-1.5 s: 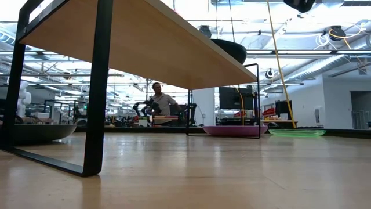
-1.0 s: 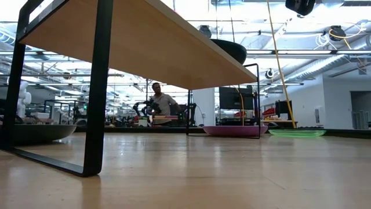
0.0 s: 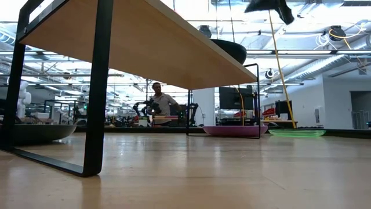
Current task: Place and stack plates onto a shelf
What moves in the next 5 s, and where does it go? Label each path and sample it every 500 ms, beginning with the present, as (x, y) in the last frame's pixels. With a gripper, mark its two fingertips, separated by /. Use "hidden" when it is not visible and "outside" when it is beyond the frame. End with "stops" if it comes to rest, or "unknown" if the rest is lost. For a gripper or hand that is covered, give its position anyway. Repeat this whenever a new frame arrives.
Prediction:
dark gray plate: (34, 133) (34, 133) (34, 133) (34, 133) (34, 133) (34, 133) (33, 130) (32, 125) (33, 102) (41, 58) (53, 26)
robot's left gripper: outside (97, 26)/(98, 19) (51, 31)/(46, 20) outside outside outside outside outside outside (3, 43)/outside outside
robot's right gripper: (244, 12)/(244, 12) (250, 29)/(250, 29) (250, 23)/(250, 23) (249, 16)/(249, 16) (245, 9)/(245, 9) stops

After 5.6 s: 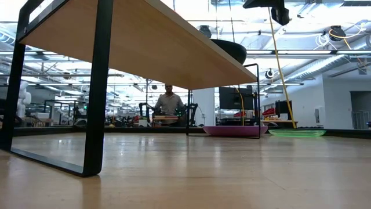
dark gray plate: hidden (137, 1) (155, 2) (169, 4) (173, 6) (183, 7) (185, 7) (191, 8) (197, 10) (203, 5) (204, 1)
robot's right gripper: (244, 7)/(244, 7) (243, 5)/(243, 5) outside outside outside outside outside outside outside outside outside

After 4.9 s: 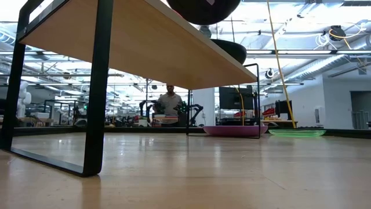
dark gray plate: (203, 2) (207, 2) (209, 12) (205, 18) (208, 23) (208, 26) (207, 27) (209, 32) (213, 40) (215, 45) (216, 45)
robot's right gripper: outside outside outside outside (220, 11)/(219, 11) (218, 17)/(218, 17) (216, 18)/(216, 18) (215, 21)/(215, 21) (220, 28)/(220, 28) (216, 24)/(213, 26) (201, 29)/(201, 30)

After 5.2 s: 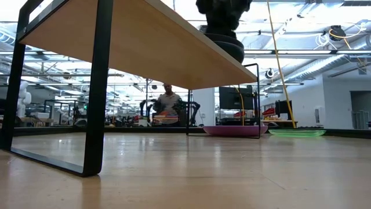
robot's left gripper: outside outside outside outside outside outside outside (128, 8)/outside (125, 15)/outside stops
robot's right gripper: (202, 50)/(202, 50) (203, 61)/(203, 61) (202, 61)/(202, 61) (198, 42)/(198, 42) (237, 19)/(237, 19) (272, 37)/(272, 37) (286, 71)/(286, 71) (297, 101)/(300, 100) (292, 115)/(298, 114) (290, 125)/(295, 124) (293, 130)/(297, 128)

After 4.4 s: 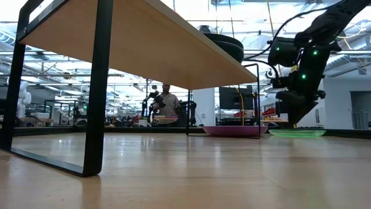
translucent green plate: (297, 133) (297, 133) (297, 133) (298, 129) (298, 123) (298, 118) (284, 92) (263, 62) (241, 31) (210, 11) (188, 2)
robot's left gripper: (125, 15)/outside (123, 16)/outside (122, 17)/outside (120, 14)/outside (121, 14)/outside (123, 16)/outside (124, 16)/(136, 1) (124, 16)/(136, 1) (123, 18)/(134, 5) (110, 23)/(119, 9) (101, 6)/outside
robot's right gripper: (289, 123)/(294, 122) (292, 129)/(296, 127) (297, 135)/(300, 133) (295, 134)/(297, 133) (296, 132)/(296, 132) (288, 112)/(288, 112) (273, 77)/(273, 77) (259, 38)/(259, 38) (243, 3)/(243, 3) outside outside

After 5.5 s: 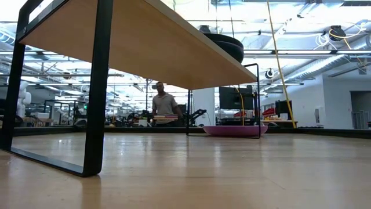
translucent green plate: (176, 0) (173, 0) (170, 1) (164, 3) (160, 4) (156, 5) (150, 5) (145, 6) (143, 7) hidden hidden

